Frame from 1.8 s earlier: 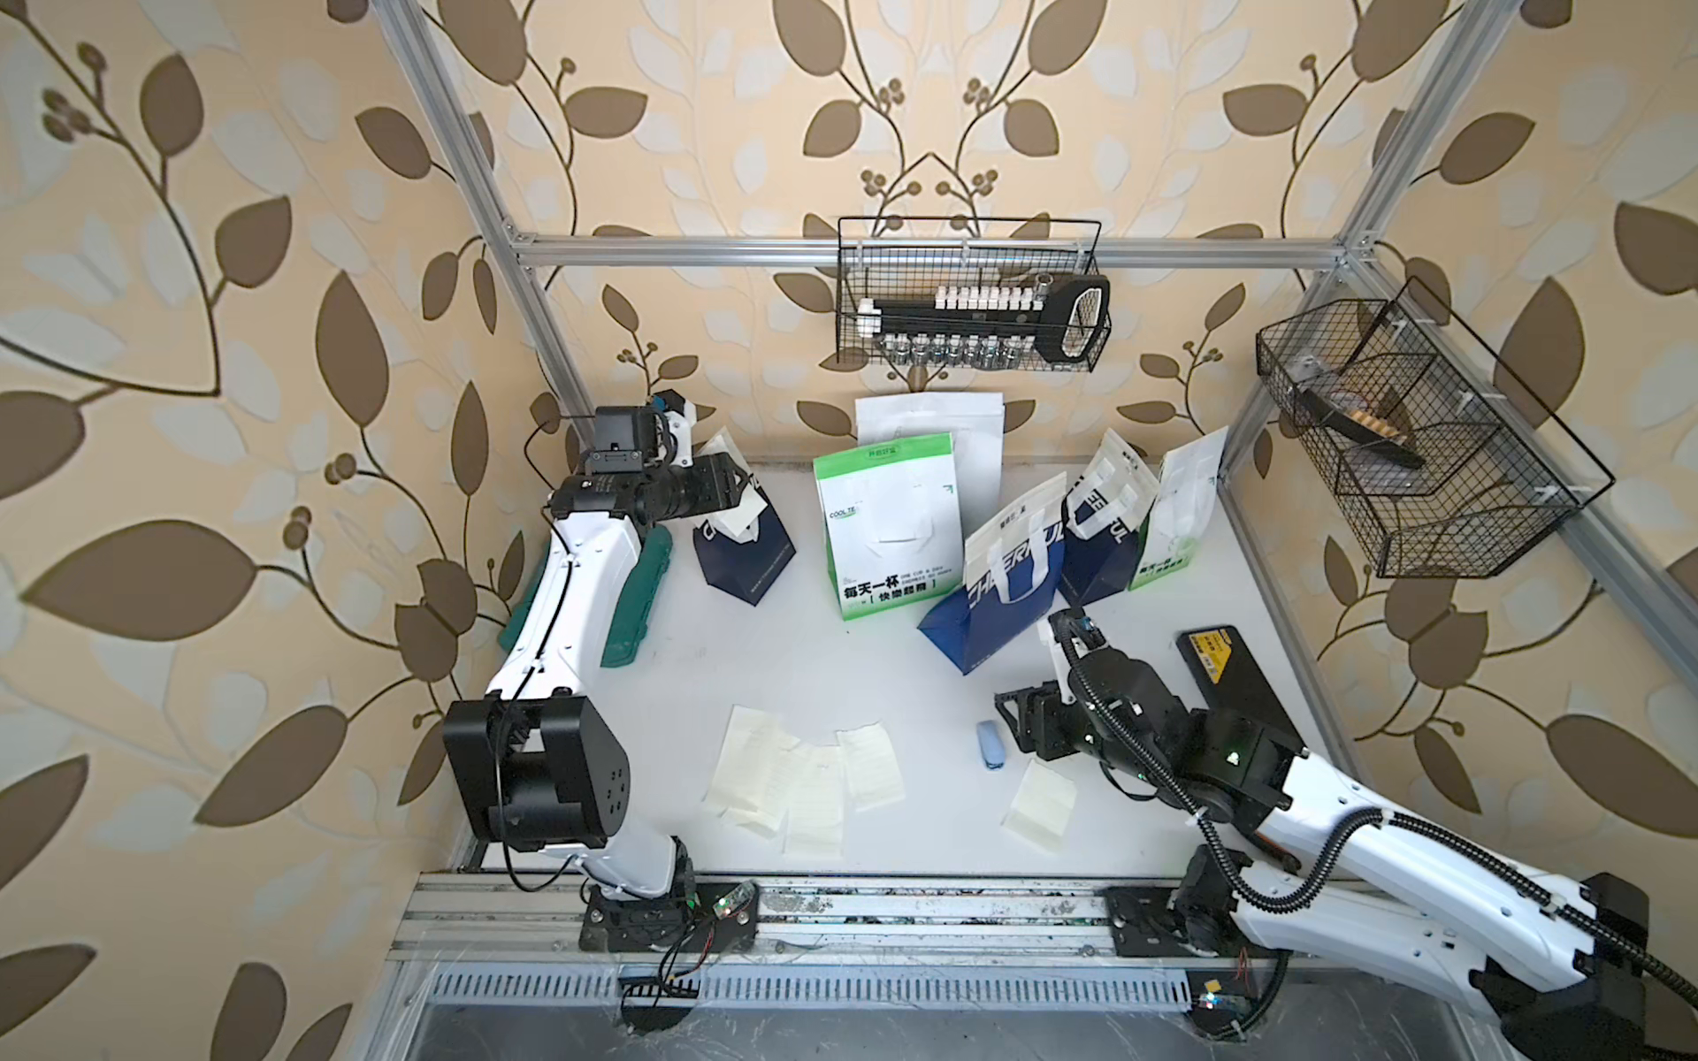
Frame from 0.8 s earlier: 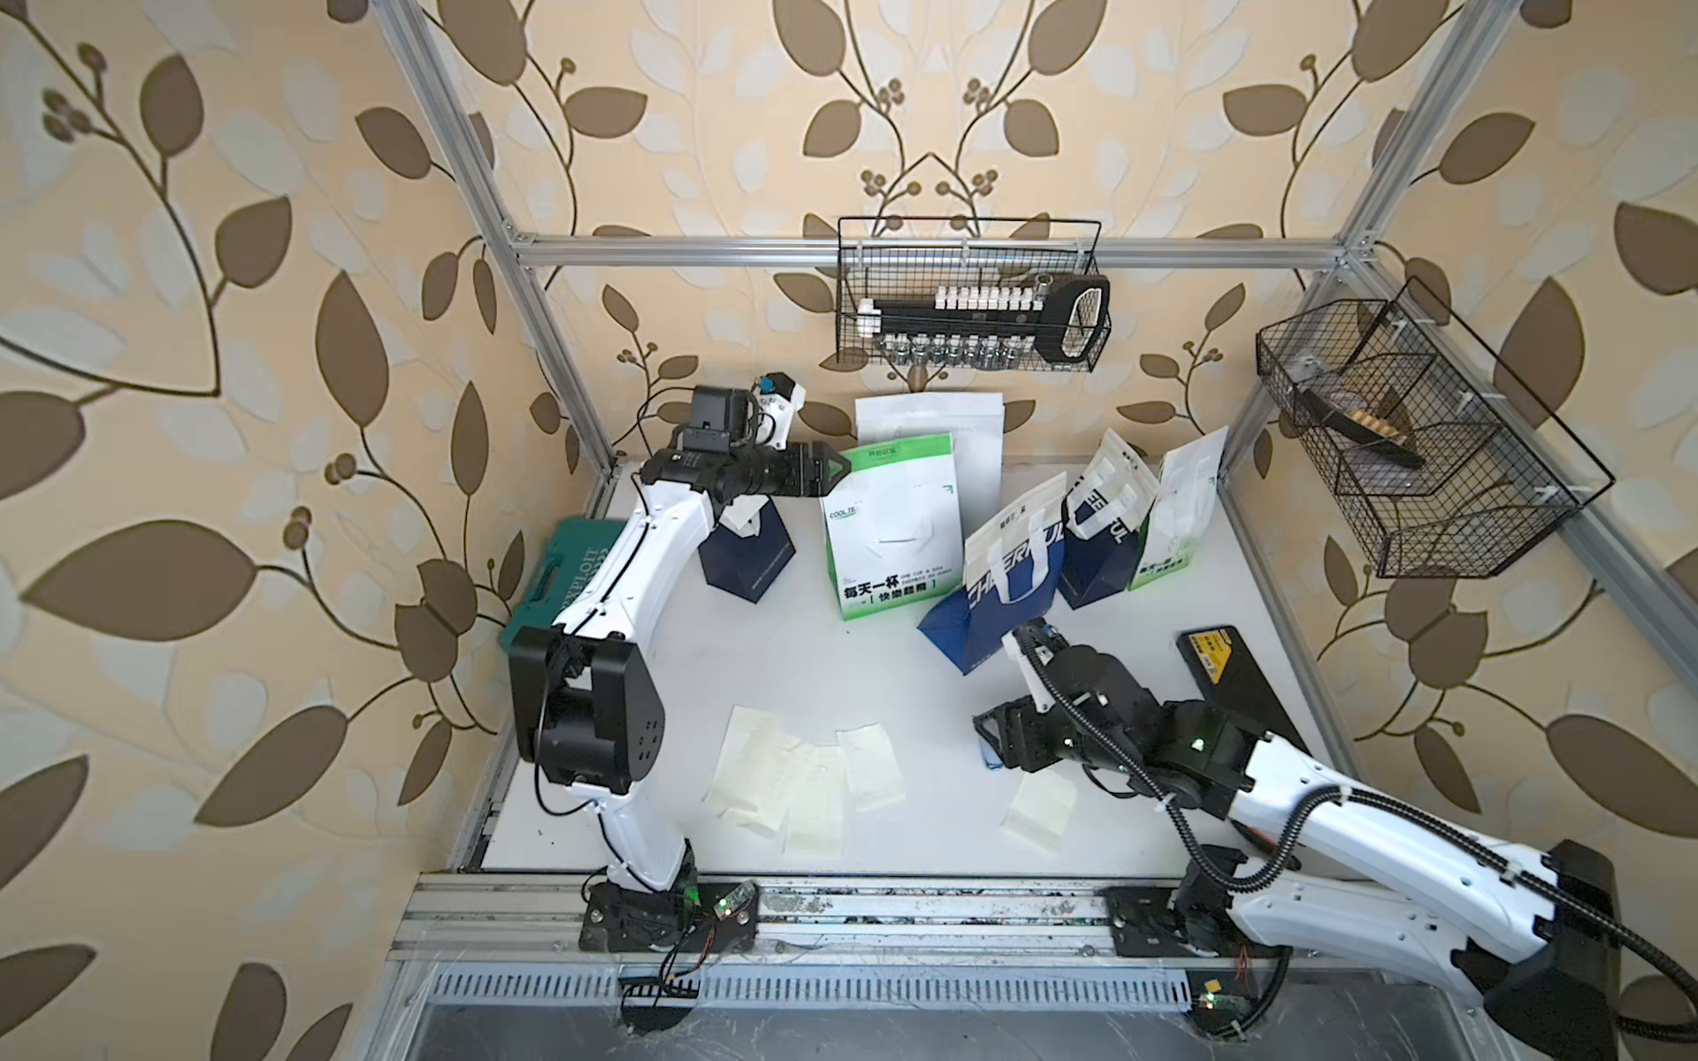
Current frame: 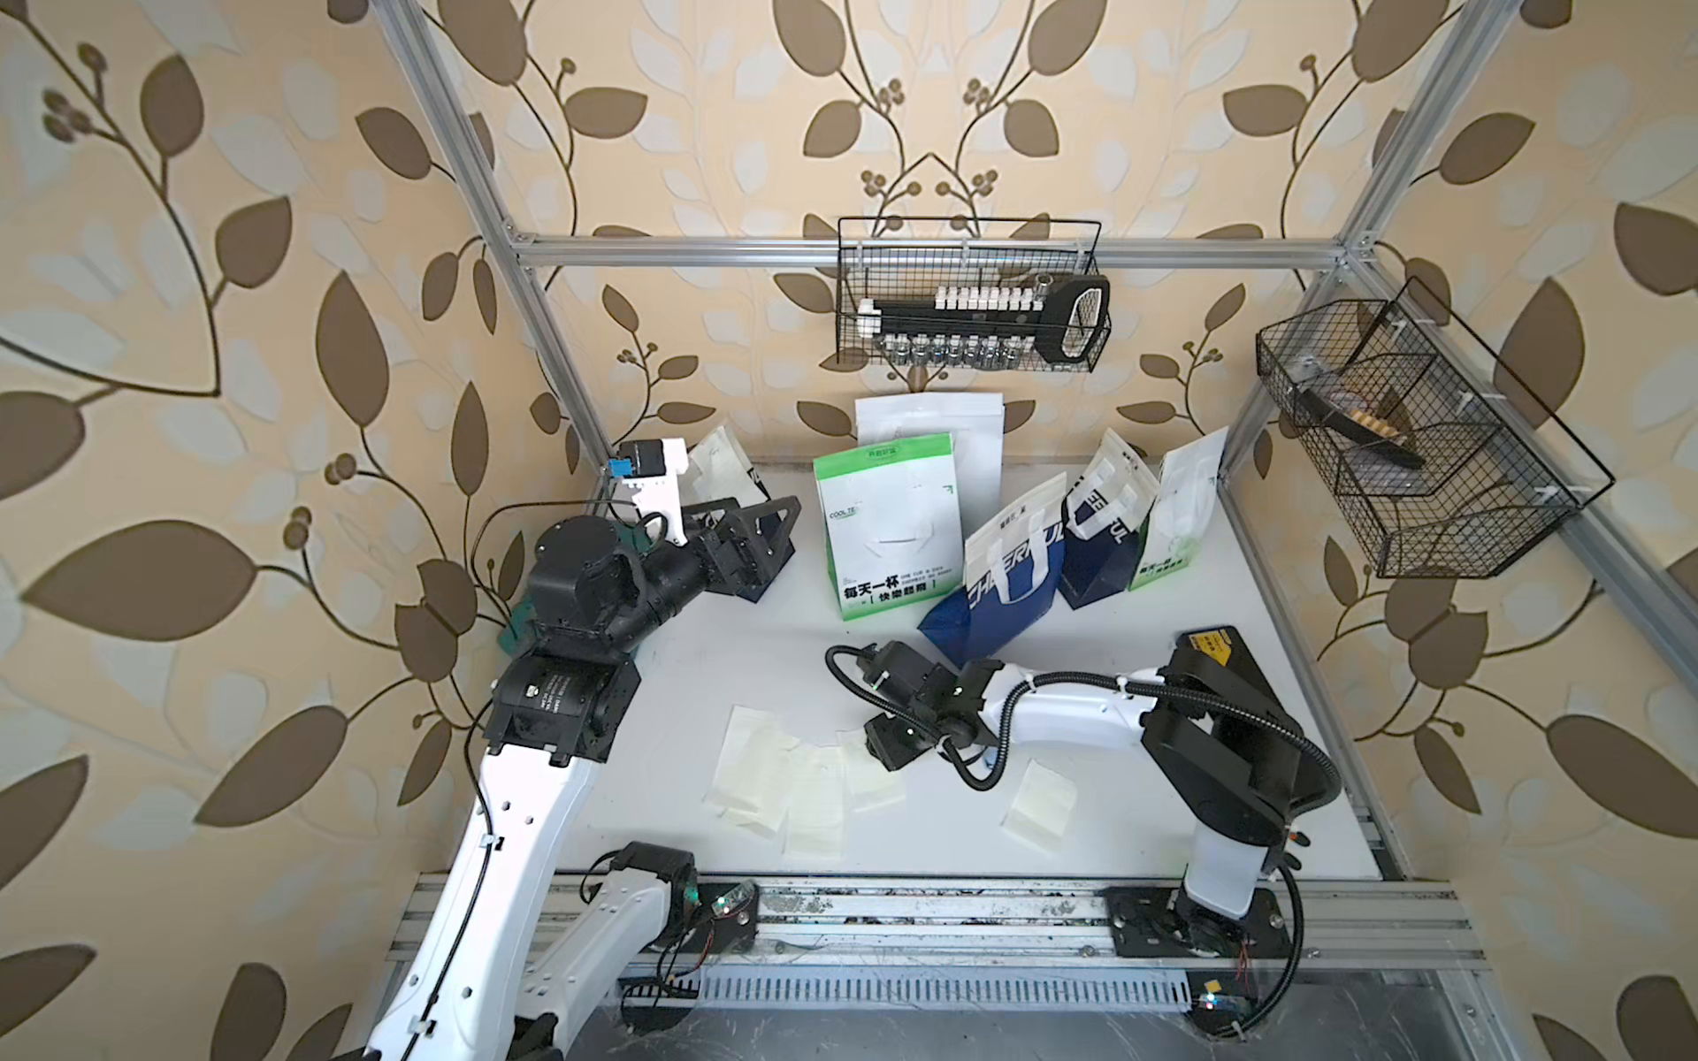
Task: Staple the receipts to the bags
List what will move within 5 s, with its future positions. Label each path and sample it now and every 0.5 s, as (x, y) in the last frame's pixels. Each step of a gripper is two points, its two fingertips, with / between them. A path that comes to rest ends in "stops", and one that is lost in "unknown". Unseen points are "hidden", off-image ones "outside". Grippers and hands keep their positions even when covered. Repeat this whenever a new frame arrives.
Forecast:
green and white paper bag: (891, 525) (891, 525) (891, 525) (891, 525) (891, 525) (891, 528) (861, 548) (831, 569) (801, 589) (852, 659) (873, 697)
pale paper receipt: (870, 769) (873, 769) (889, 772) (931, 716) (968, 727) (987, 714) (992, 714) (998, 715) (1003, 716) (956, 731) (917, 725)
robot's left gripper: (738, 502)/(794, 501) (726, 511)/(785, 508) (729, 517)/(789, 514) (776, 453)/(832, 456) (815, 431)/(860, 436) (846, 463)/(868, 467) (848, 469)/(850, 469) (821, 453)/(824, 454) (763, 556)/(765, 557) (817, 623)/(819, 625) (837, 642)/(850, 651)
robot's right gripper: (870, 749)/(898, 732) (872, 741)/(884, 732) (890, 740)/(891, 738) (935, 687)/(937, 685) (975, 698)/(978, 696) (993, 684)/(996, 682) (994, 684)/(997, 682) (1002, 681)/(1004, 679) (1016, 686)/(1018, 684) (973, 701)/(974, 699) (925, 701)/(926, 698)

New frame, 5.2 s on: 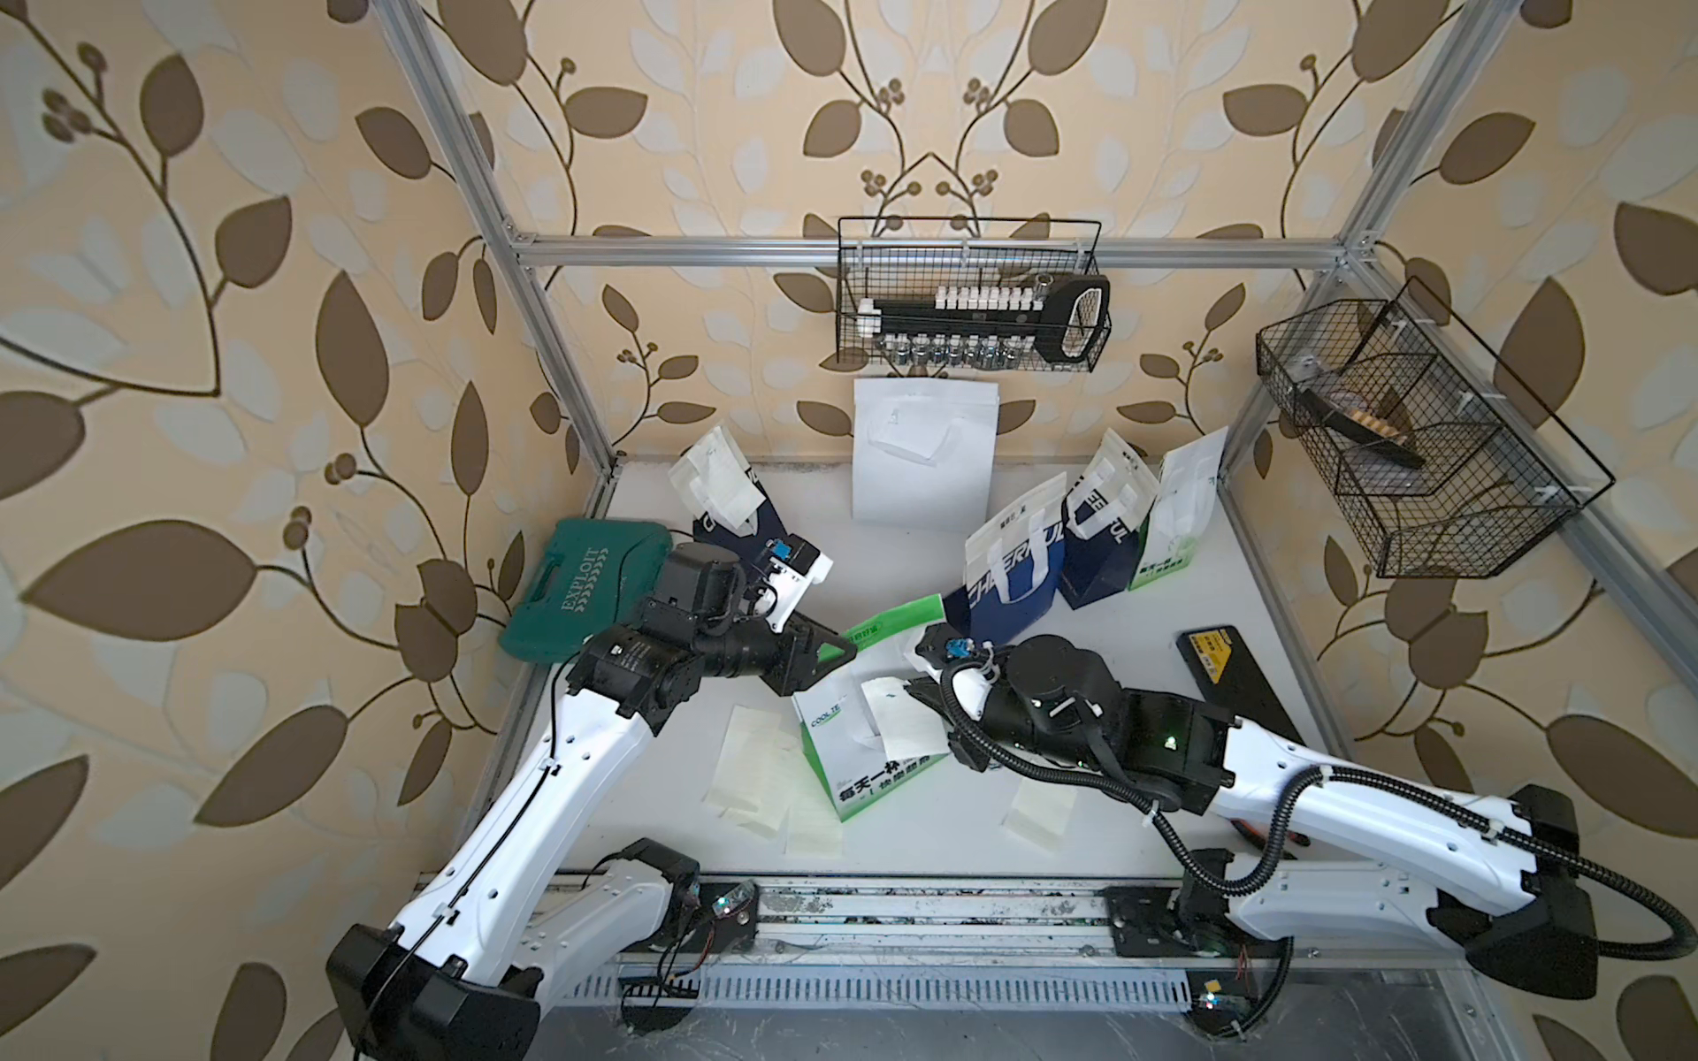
pale paper receipt: (905, 716) (891, 686) (888, 682) (886, 684) (886, 673) (887, 662) (886, 653) stops
robot's right gripper: (908, 690)/(910, 687) (892, 655)/(893, 652) (887, 640)/(889, 637) (886, 639)/(888, 637) (884, 629)/(907, 605) (916, 602)/(947, 583) (1005, 709)/(1049, 702) (984, 738)/(1022, 733) (974, 737)/(1012, 728) (987, 756)/(1015, 745) (987, 745)/(1007, 738)

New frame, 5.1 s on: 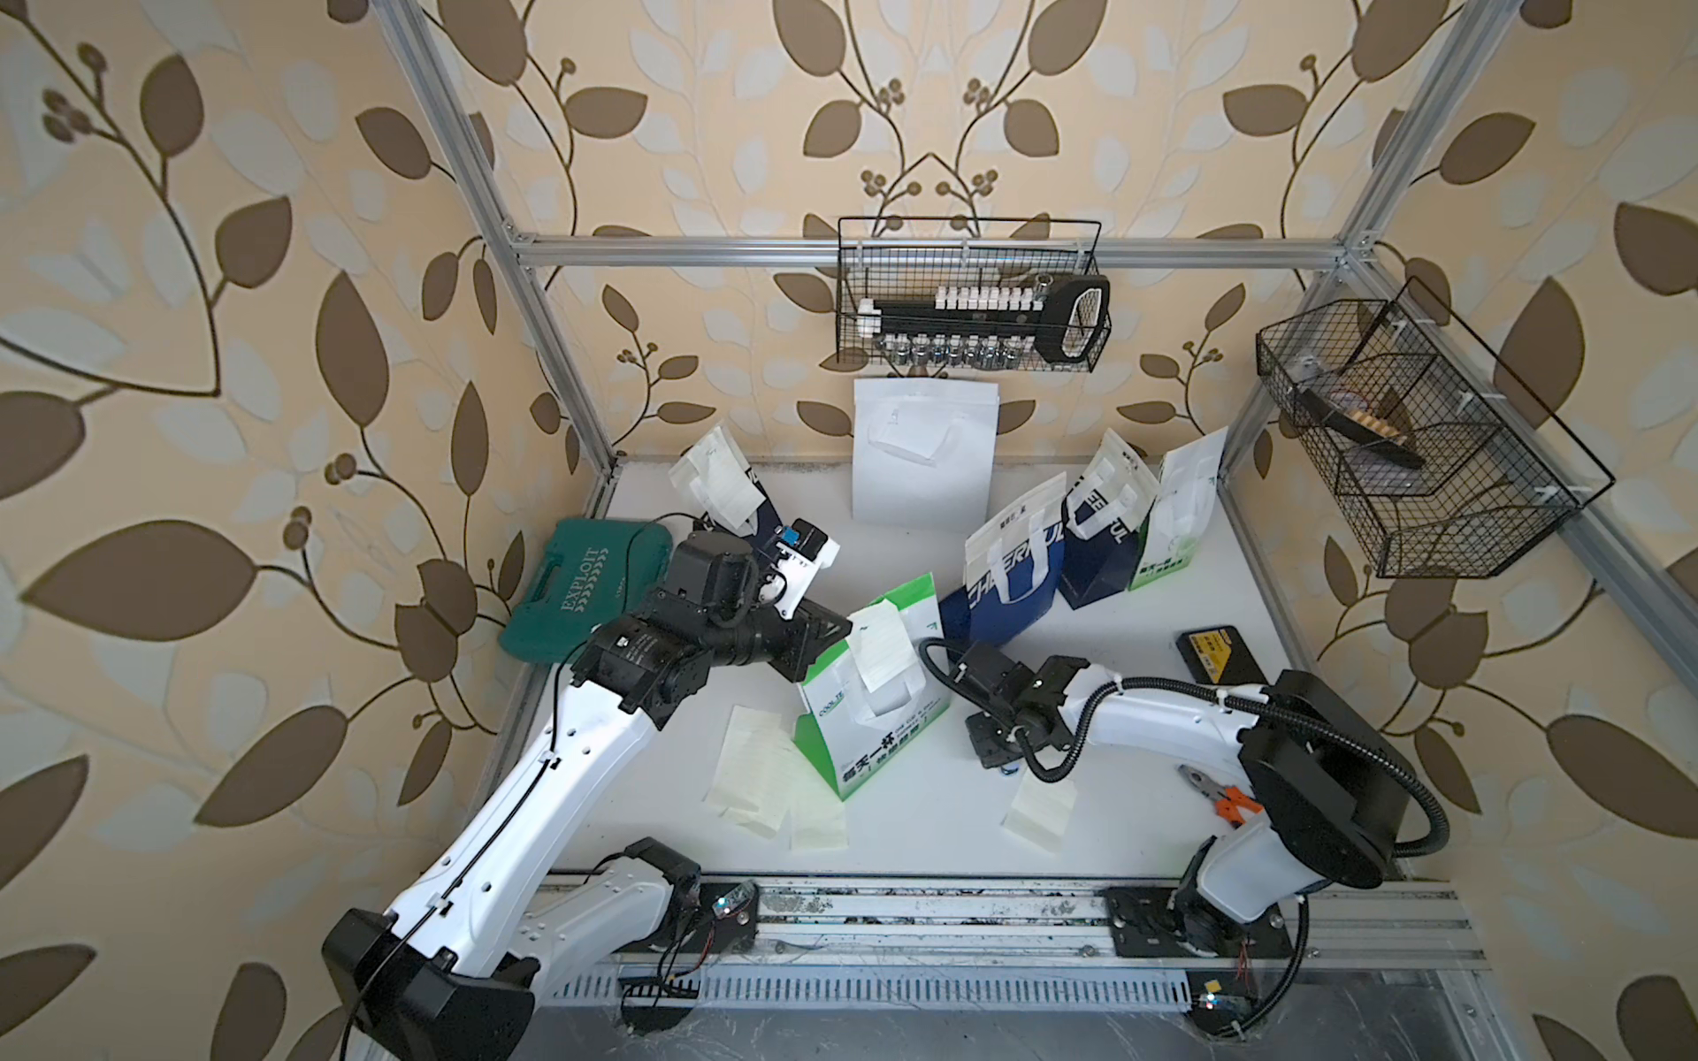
green and white paper bag: (873, 687) (877, 685) (880, 686) (881, 687) (881, 687) (881, 685) (882, 681) (884, 676) (910, 708) stops
pale paper receipt: (881, 645) (883, 641) (883, 639) (883, 639) (883, 639) (883, 639) (883, 639) (884, 639) (913, 674) (915, 684) (917, 694)
small light blue stapler: (1003, 751) (997, 665) (933, 596) (876, 560) (857, 563) (856, 572) (865, 579) (873, 589) (902, 631) (911, 646) (920, 660)
robot's left gripper: (848, 626)/(849, 627) (849, 625)/(850, 626) (849, 621)/(850, 622) (849, 615)/(851, 616) (849, 614)/(851, 615) (848, 613)/(850, 614) (846, 611)/(848, 611) (851, 613)/(853, 614) (875, 644)/(876, 645) (890, 676)/(891, 679) (893, 672)/(894, 673)
robot's right gripper: (990, 743)/(1005, 738) (997, 683)/(1012, 678) (913, 562)/(928, 556) (855, 544)/(870, 538) (837, 562)/(852, 555) (840, 567)/(856, 559) (850, 577)/(866, 569) (872, 603)/(917, 569) (936, 643)/(960, 582) (934, 679)/(931, 603) (925, 711)/(916, 632)

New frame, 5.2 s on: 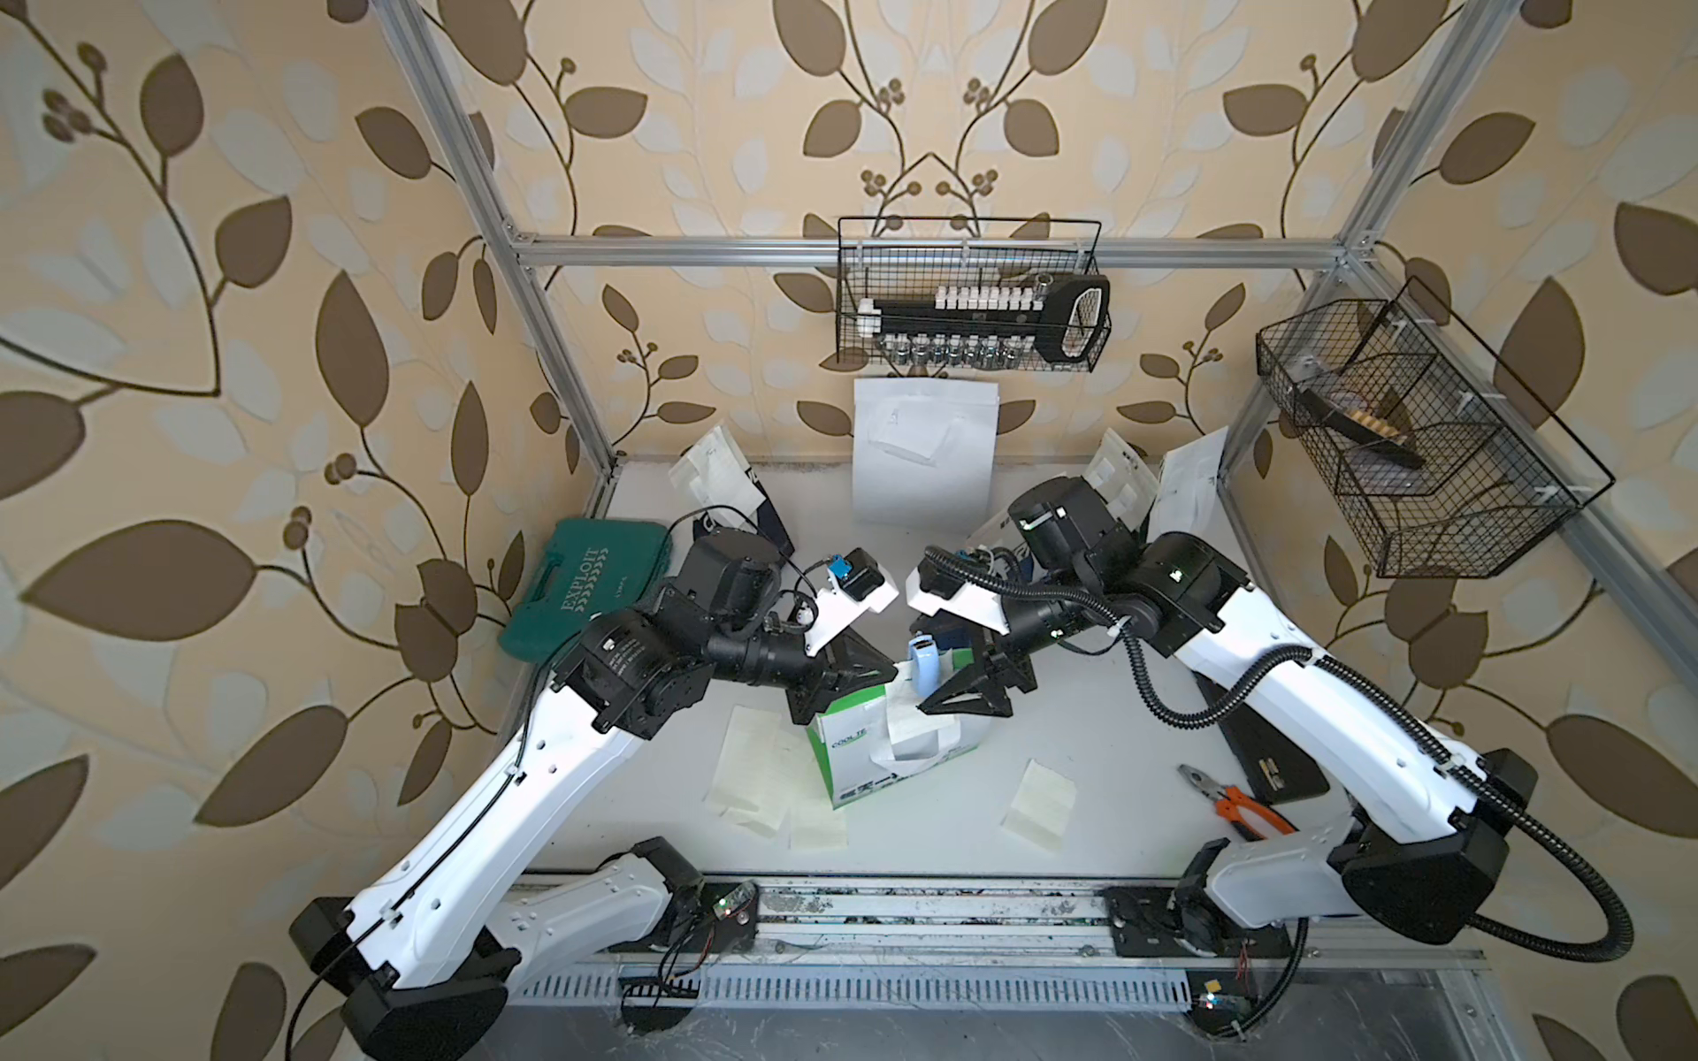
green and white paper bag: (897, 714) (892, 700) (908, 710) (902, 696) (891, 679) (891, 679) (885, 670) (857, 658) (804, 602) (825, 557) (765, 535)
pale paper receipt: (918, 698) (918, 684) (922, 677) (917, 654) (910, 631) (908, 631) (902, 623) (873, 610) (828, 562) (825, 520) (774, 500)
small light blue stapler: (923, 666) (926, 653) (932, 637) (926, 610) (918, 586) (916, 584) (941, 548) (1006, 507) (1040, 530) (1069, 541) (1080, 543)
robot's left gripper: (893, 671)/(894, 673) (898, 662)/(899, 665) (902, 646)/(903, 648) (891, 611)/(892, 613) (887, 606)/(889, 607) (887, 605)/(888, 607) (882, 600)/(884, 602) (853, 587)/(855, 588) (802, 539)/(804, 539) (788, 499)/(789, 499) (744, 474)/(746, 474)
robot's right gripper: (922, 708)/(914, 635) (919, 676)/(917, 660) (922, 657)/(930, 584) (933, 585)/(962, 547) (901, 586)/(937, 557) (898, 584)/(912, 573) (917, 550)/(932, 542) (990, 504)/(1007, 499) (1024, 527)/(1041, 522) (1057, 537)/(1074, 533) (1066, 542)/(1083, 537)

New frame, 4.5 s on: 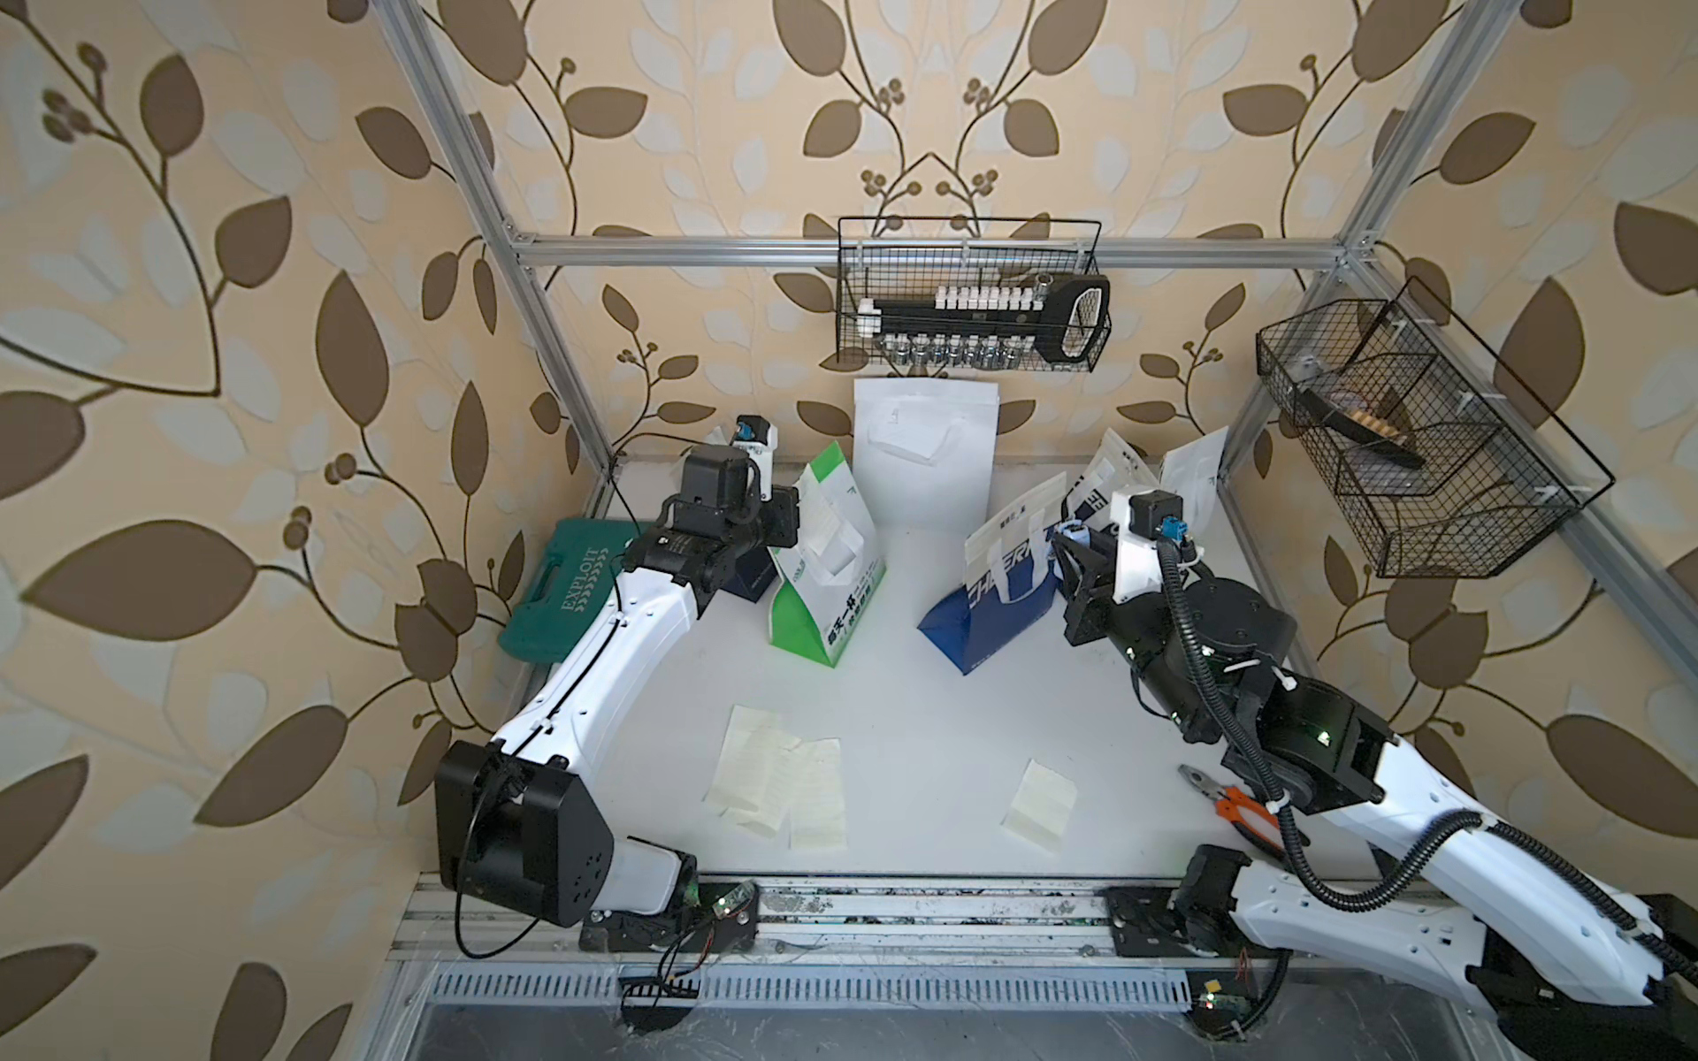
green and white paper bag: (825, 557) (765, 535) (761, 528) (754, 526) stops
pale paper receipt: (825, 520) (774, 500) (756, 488) (741, 490) stops
small light blue stapler: (1069, 541) (1080, 543) (1077, 552) (1047, 633) hidden (1082, 729) (1082, 729) (1082, 729) hidden hidden hidden
robot's left gripper: (788, 499)/(789, 499) (744, 474)/(746, 474) (716, 476)/(744, 477) (699, 467)/(770, 467) (674, 460)/(745, 445) (726, 507)/(783, 494) (738, 519)/(793, 505) stops
robot's right gripper: (1057, 537)/(1074, 533) (1066, 542)/(1083, 537) (1062, 550)/(1079, 545) (1032, 611)/(1047, 605) (1019, 733)/(1032, 729) (1071, 721)/(1086, 722) (1065, 719)/(1105, 724) (1050, 769)/(1093, 779) (1054, 789)/(1087, 795) (1039, 797)/(1060, 797) (1027, 800)/(1029, 799)

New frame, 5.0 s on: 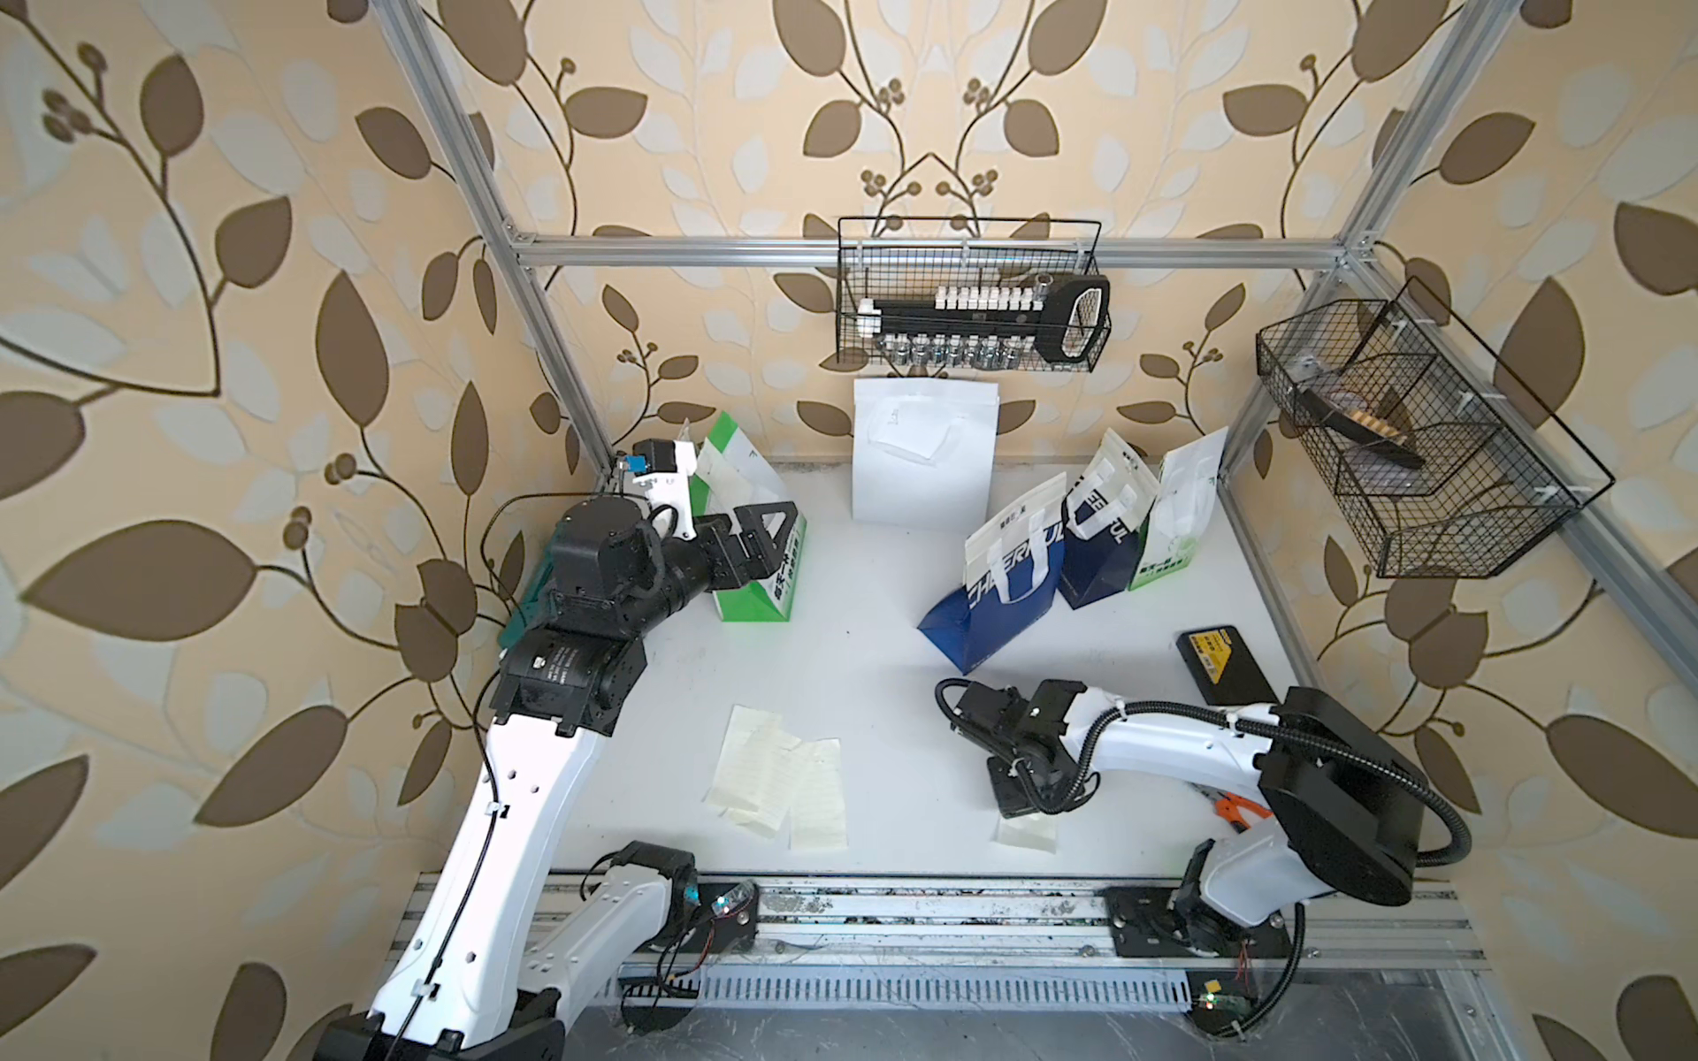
pale paper receipt: (1027, 812) (979, 793) (979, 793) (978, 794) (974, 798) (979, 745) (1019, 714) (1063, 610) (1048, 517) (1035, 533) (1034, 540)
robot's left gripper: (731, 519)/(792, 508) (731, 519)/(792, 508) (731, 518)/(792, 509) (731, 518)/(793, 509) (732, 519)/(793, 509) (773, 510)/(828, 508) (931, 494)/(978, 517) (956, 501)/(999, 522) (966, 503)/(1004, 519) stops
robot's right gripper: (1027, 800)/(1030, 799) (929, 750)/(950, 740) (969, 735)/(1004, 724) (981, 759)/(1016, 754) (993, 782)/(1004, 782) (997, 734)/(999, 734) (1042, 708)/(1044, 708) (1096, 615)/(1098, 616) (1080, 526)/(1081, 527) (1060, 545)/(1062, 546) (1063, 555)/(1064, 556)

